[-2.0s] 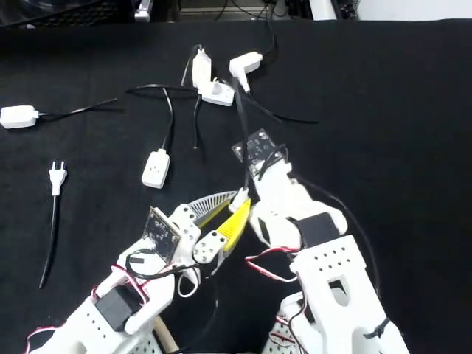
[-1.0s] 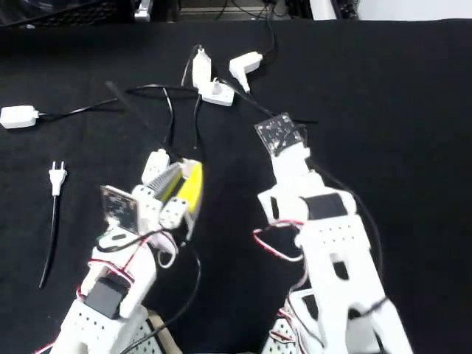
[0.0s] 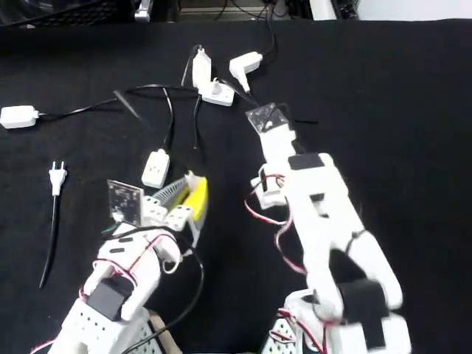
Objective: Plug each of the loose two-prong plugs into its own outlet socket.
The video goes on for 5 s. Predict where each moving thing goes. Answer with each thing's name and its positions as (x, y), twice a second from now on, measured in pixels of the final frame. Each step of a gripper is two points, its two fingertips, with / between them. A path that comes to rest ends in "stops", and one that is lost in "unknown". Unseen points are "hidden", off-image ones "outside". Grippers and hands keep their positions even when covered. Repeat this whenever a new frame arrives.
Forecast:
white two-prong plug with black cord: (192, 181) (215, 205) (226, 217) (221, 211) (218, 206) (216, 202) hidden hidden hidden hidden (176, 197)
left gripper: (187, 177)/(204, 178) (212, 199)/(226, 202) (224, 209)/(237, 214) (218, 203)/(231, 210) (213, 199)/(227, 207) (209, 195)/(222, 203) (209, 199)/(223, 207) (208, 203)/(222, 210) (200, 198)/(213, 203) (191, 193)/(203, 196) (174, 188)/(185, 189)
right gripper: (271, 176)/(288, 169) (256, 188)/(272, 179) (246, 195)/(262, 185) (243, 196)/(259, 186) (237, 203)/(252, 191) (231, 209)/(245, 196) (226, 214)/(240, 201) (228, 214)/(243, 202) (257, 196)/(274, 188) (286, 178)/(305, 174) (297, 166)/(316, 164)

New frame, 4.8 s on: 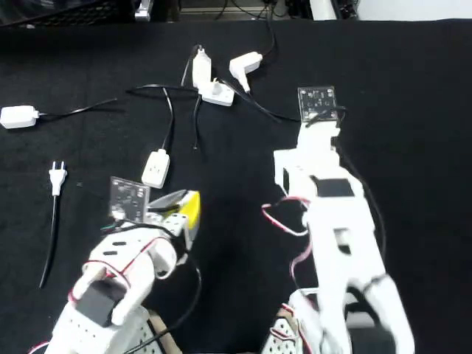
white outlet socket with black cord: (156, 169) hidden (156, 169) (156, 169) (156, 169) (156, 169) (154, 169) (152, 168) (148, 168) (141, 166) (139, 161)
white socket with inserted plug: (217, 93) (217, 93) (217, 93) (217, 93) (217, 93) hidden hidden (211, 108) stops
left gripper: (186, 190)/(198, 192) (156, 178)/(167, 179) (131, 155)/(143, 156) outside outside outside outside outside outside outside outside
right gripper: (303, 167)/(323, 166) (297, 165)/(316, 164) (297, 164)/(315, 163) (277, 157)/(295, 154) (244, 145)/(261, 139) (203, 131)/(221, 126) (173, 136)/(194, 132) (143, 142)/(167, 139) (141, 151)/(163, 149) (136, 150)/(154, 149) (132, 147)/(150, 144)

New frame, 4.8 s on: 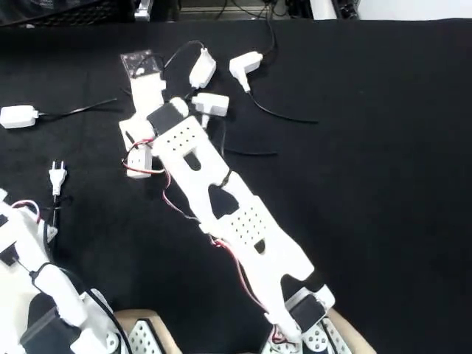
white two-prong plug with black cord: hidden hidden hidden (153, 198) hidden hidden hidden hidden (162, 191) (160, 189) (118, 169)
white outlet socket with black cord: (139, 161) (137, 162) (135, 162) (133, 163) hidden hidden hidden hidden hidden (21, 298) (5, 284)
left gripper: outside outside outside (145, 192)/(157, 192) (146, 191)/(159, 191) (147, 190)/(160, 191) (147, 190)/(160, 191) (153, 187)/(166, 188) (158, 183)/(170, 185) (157, 181)/(170, 182) (112, 163)/(128, 160)
right gripper: (133, 147)/(151, 145) (131, 148)/(149, 144) (129, 150)/(147, 144) (126, 151)/(145, 143) (115, 163)/(133, 152) (104, 174)/(120, 160) (94, 201)/(106, 184) (81, 223)/(88, 206) (76, 257)/(81, 239) (98, 274)/(102, 252) (183, 219)/(195, 200)

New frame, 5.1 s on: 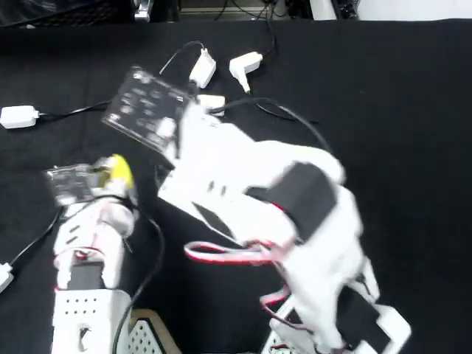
left gripper: (101, 159)/(117, 155) outside outside outside outside outside outside outside (0, 281)/(1, 260) (0, 270)/(6, 279) (0, 266)/(4, 276)
right gripper: (203, 205)/(218, 186) (231, 215)/(247, 195) (221, 164)/(238, 150) (234, 149)/(252, 139) (244, 167)/(261, 159) (240, 173)/(256, 165) (237, 175)/(253, 167) stops

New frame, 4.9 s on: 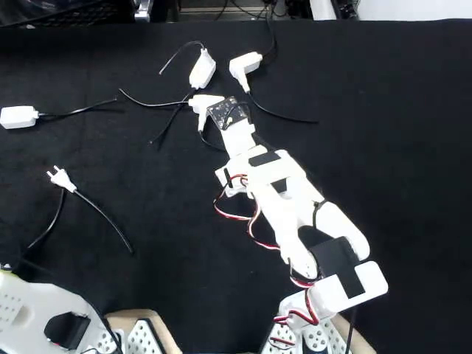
white outlet socket with black cord: (1, 280) (0, 277) hidden hidden hidden (187, 210) (192, 212) (202, 216) (212, 220) (205, 214) (197, 207)
left gripper: (0, 267)/(4, 276) (0, 263)/(7, 273) (10, 234)/(26, 247) (46, 198)/(70, 212) (101, 197)/(124, 215) (156, 197)/(177, 218) (183, 198)/(205, 221) (192, 201)/(216, 224) (201, 204)/(226, 228) (196, 197)/(221, 220) (191, 190)/(215, 213)
right gripper: (237, 175)/(253, 167) (237, 175)/(253, 167) (237, 175)/(253, 167) (245, 172)/(262, 165) (266, 164)/(284, 159) (287, 156)/(306, 154) (279, 158)/(298, 155) (251, 166)/(270, 161) (223, 174)/(242, 166) (222, 178)/(240, 169) (221, 182)/(238, 172)

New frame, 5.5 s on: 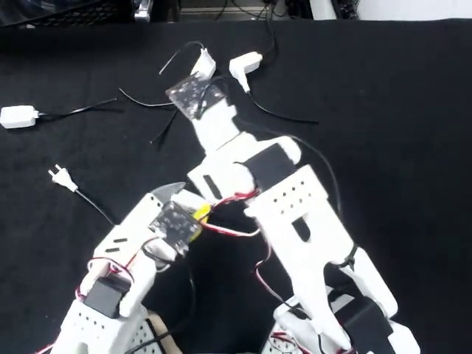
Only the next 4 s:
white outlet socket with black cord: (190, 201) (190, 201) (190, 201) (185, 213) (183, 220) stops
left gripper: (186, 184)/(209, 205) (94, 180)/(124, 184) (62, 188)/(94, 188) (64, 194)/(95, 195) (63, 194)/(94, 195) (54, 197)/(84, 195) (22, 211)/(47, 202) (0, 208)/(9, 196) outside
right gripper: (219, 187)/(237, 176) (223, 185)/(241, 174) (208, 190)/(224, 178) (188, 206)/(202, 194) (189, 208)/(204, 195) (218, 177)/(234, 168) (223, 170)/(240, 162) stops

